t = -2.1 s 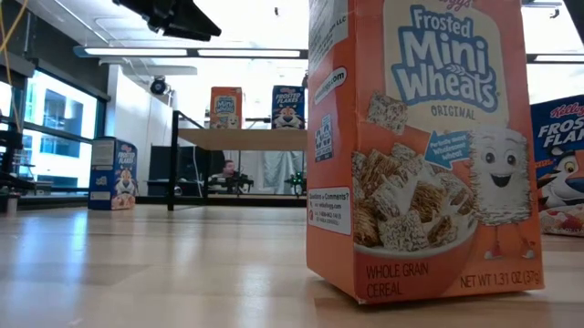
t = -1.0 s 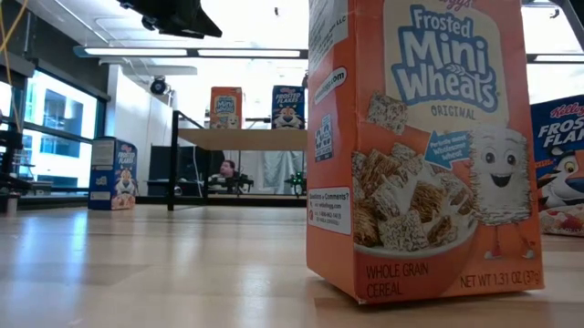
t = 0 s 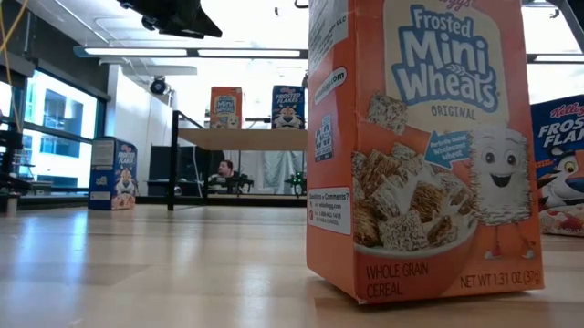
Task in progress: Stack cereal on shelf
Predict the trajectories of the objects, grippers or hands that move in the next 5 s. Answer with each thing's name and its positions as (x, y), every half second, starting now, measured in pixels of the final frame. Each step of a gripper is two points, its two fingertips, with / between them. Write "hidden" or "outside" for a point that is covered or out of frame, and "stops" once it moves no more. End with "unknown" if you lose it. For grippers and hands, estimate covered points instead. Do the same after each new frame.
robot's left gripper: (205, 36)/(222, 35) (205, 36)/(222, 35) (205, 36)/(222, 35) (205, 36)/(222, 35) (205, 36)/(222, 35) (205, 36)/(222, 35) (206, 35)/(222, 34) (205, 25)/(221, 28) (219, 30)/(229, 24) (206, 32)/(223, 20) (193, 25)/(212, 13)
robot's right gripper: (361, 100)/(358, 102) (361, 101)/(359, 103) (361, 102)/(358, 104) (361, 102)/(357, 104) (362, 89)/(359, 90) (369, 56)/(369, 59) (389, 14)/(387, 26) (399, 4)/(399, 14) (407, 6)/(407, 16) stops

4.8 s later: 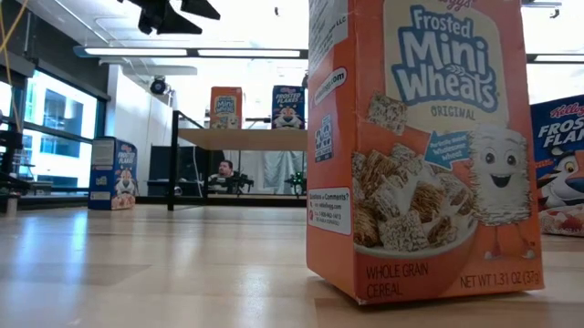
blue Frosted Flakes cereal box: (113, 173) (113, 173) (113, 173) (113, 173) (113, 173) (113, 173) (113, 173) (113, 173) (112, 173) (114, 171) (119, 158)
robot's left gripper: (203, 31)/(220, 18) (167, 35)/(189, 28) (122, 70)/(152, 66) (93, 111)/(129, 110) (98, 124)/(133, 123) (100, 135)/(135, 138) (98, 142)/(133, 147) (96, 148)/(128, 154) (101, 150)/(123, 155) (103, 151)/(121, 155) (115, 134)/(130, 136)

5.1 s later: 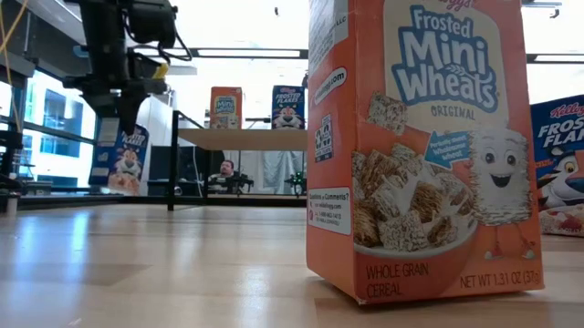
blue Frosted Flakes cereal box: (120, 156) (120, 145) (130, 111) (156, 78) (194, 65) (238, 65) (267, 67) (283, 80) (286, 89) (286, 98) (285, 101)
robot's left gripper: (115, 132)/(129, 134) (114, 124)/(127, 125) (120, 92)/(133, 92) (136, 57)/(149, 55) (181, 48)/(190, 44) (226, 50)/(233, 46) (255, 51)/(260, 48) (275, 63)/(278, 63) (280, 81)/(281, 82) stops

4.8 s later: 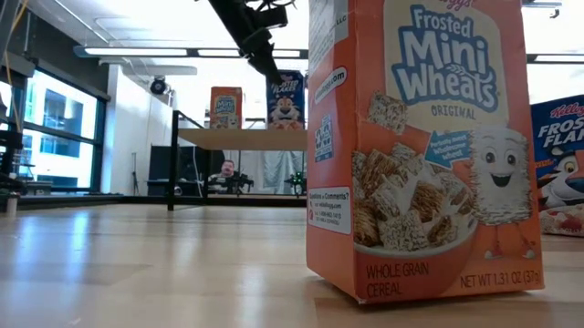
robot's left gripper: (278, 84)/(280, 85) (280, 83)/(282, 85) (279, 83)/(281, 85) (276, 69)/(282, 71) (246, 76)/(251, 80) (254, 86)/(260, 90) (262, 86)/(269, 90) (251, 75)/(257, 81) (246, 36)/(253, 38) (246, 25)/(252, 26) (246, 25)/(252, 26)

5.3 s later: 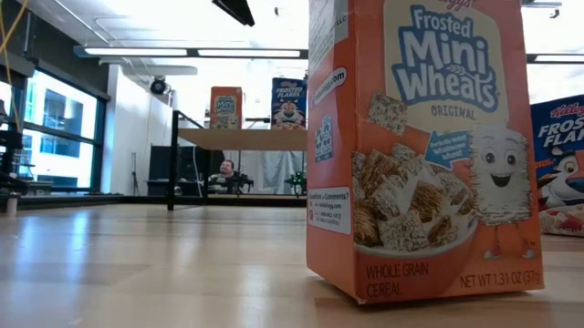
orange Mini Wheats cereal box: (422, 144) (422, 144) (422, 144) (422, 144) (422, 144) (422, 144) (422, 144) (422, 144) (422, 144) (421, 144) (409, 141)
robot's left gripper: (246, 25)/(252, 26) (247, 24)/(253, 26) (246, 21)/(254, 21) outside (200, 3)/outside outside (208, 0)/outside stops
robot's right gripper: outside/(408, 16) outside/(406, 14) outside/(404, 19) outside outside outside outside outside/(380, 17) (512, 23)/(378, 95) (469, 79)/(379, 108) (453, 87)/(385, 108)

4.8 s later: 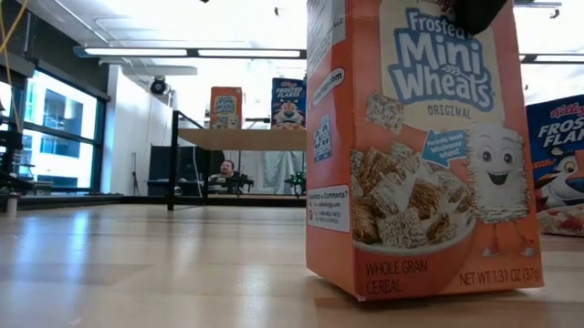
orange Mini Wheats cereal box: (419, 143) (395, 138) (343, 95) (290, 51) (277, 32) (287, 20) (281, 17) (278, 14) (278, 14) (267, 10) (245, 10)
robot's left gripper: (208, 3)/outside (206, 6)/outside outside outside outside (257, 18)/outside (273, 23)/(276, 0) (275, 15)/outside (276, 13)/outside (275, 10)/outside outside
robot's right gripper: (467, 83)/(384, 107) (419, 92)/(375, 108) (368, 59)/(343, 77) (316, 32)/(306, 43) (300, 19)/(297, 28) (310, 7)/(309, 17) outside/(303, 10) outside/(303, 10) outside/(302, 10) outside/(304, 17) outside

